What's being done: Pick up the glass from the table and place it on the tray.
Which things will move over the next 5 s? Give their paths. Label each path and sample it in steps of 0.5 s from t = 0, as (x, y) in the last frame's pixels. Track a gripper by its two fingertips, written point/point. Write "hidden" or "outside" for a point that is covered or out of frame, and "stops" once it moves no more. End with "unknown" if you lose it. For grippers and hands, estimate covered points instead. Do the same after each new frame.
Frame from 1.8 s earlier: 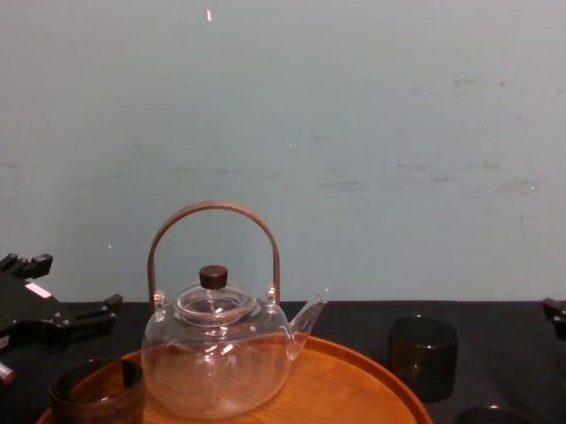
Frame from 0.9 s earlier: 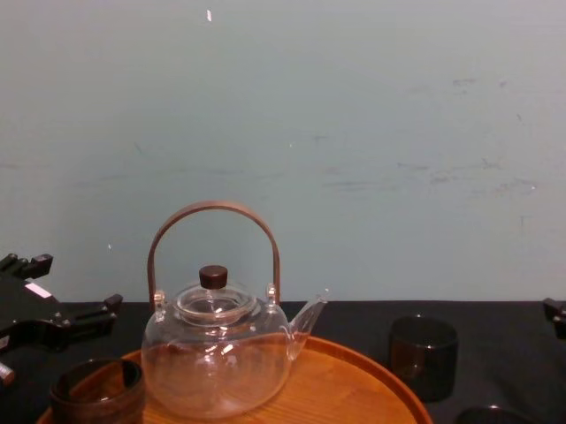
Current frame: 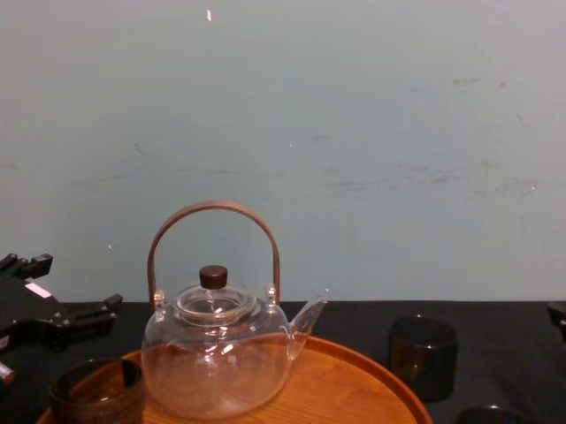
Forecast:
right gripper: (550, 312)/(564, 283) outside outside outside outside outside outside outside outside (477, 422)/(514, 416) (477, 422)/(513, 415)

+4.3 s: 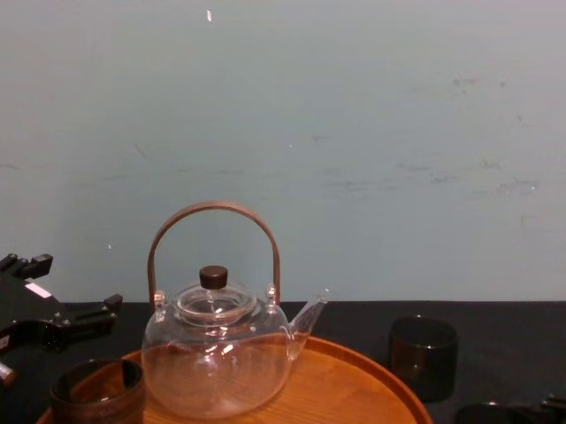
dark tinted glass: (492, 417) (493, 416) (495, 416) (498, 410) (502, 382) (468, 352) (403, 365) (351, 382) (318, 398) (311, 410) (308, 417)
right gripper: (478, 422)/(515, 416) (477, 422)/(514, 415) (477, 422)/(513, 415) (477, 419)/(513, 402) (474, 391)/(513, 343) (439, 355)/(477, 302) (374, 375)/(410, 312) (321, 402)/(357, 335) (287, 422)/(324, 365) (280, 422)/(317, 391) (279, 422)/(317, 408)

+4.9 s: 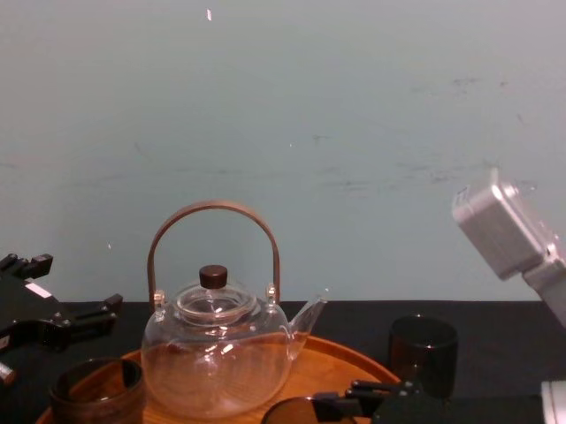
dark tinted glass: (309, 417) (304, 420) (300, 422) stops
right gripper: (279, 422)/(317, 408) (277, 422)/(318, 410) (275, 422)/(320, 411) (283, 422)/(327, 412) (341, 422)/(384, 405) (440, 422)/(476, 368) (489, 379)/(535, 335) (481, 363)/(531, 328) (463, 358)/(514, 326) (445, 352)/(497, 323) (429, 350)/(479, 321)

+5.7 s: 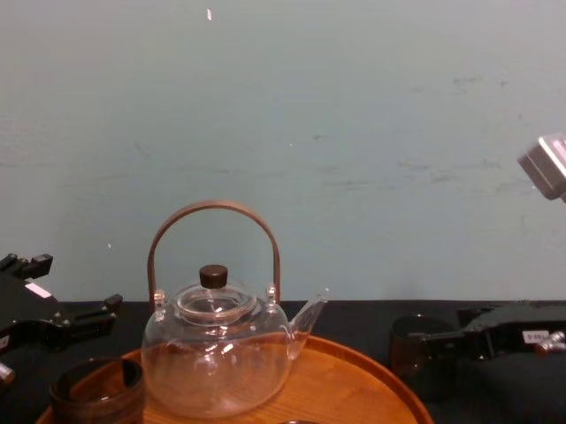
dark tinted glass: (423, 358) (423, 358) (423, 358) (423, 358) (423, 358) (424, 358) (424, 358) (424, 349) (419, 302) (396, 318) (374, 335)
right gripper: (410, 344)/(460, 318) (401, 338)/(449, 313) (397, 341)/(446, 316) (394, 344)/(443, 319) (394, 347)/(441, 323) (395, 349)/(440, 325) (395, 349)/(440, 325) (397, 338)/(441, 316) (395, 295)/(440, 268) (373, 314)/(417, 280) (350, 333)/(394, 293)

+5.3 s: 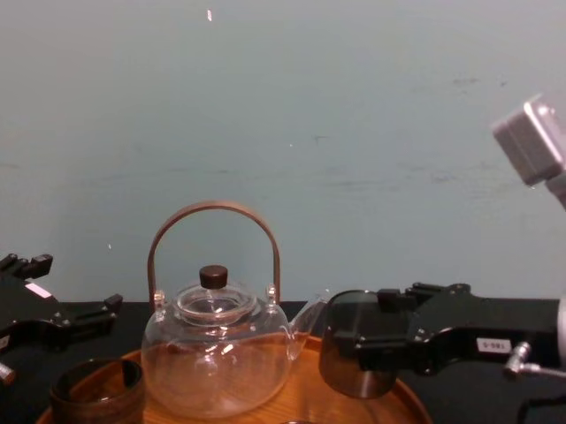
dark tinted glass: (360, 344) (356, 375) (356, 386) (356, 388) (354, 391) stops
right gripper: (337, 344)/(380, 300) (331, 379)/(372, 331) (331, 393)/(371, 347) (331, 396)/(372, 349) (335, 395)/(378, 346) (339, 395)/(383, 343) (393, 378)/(435, 324) (460, 325)/(510, 280) (490, 288)/(555, 261) (500, 293)/(564, 269) (498, 301)/(564, 277)

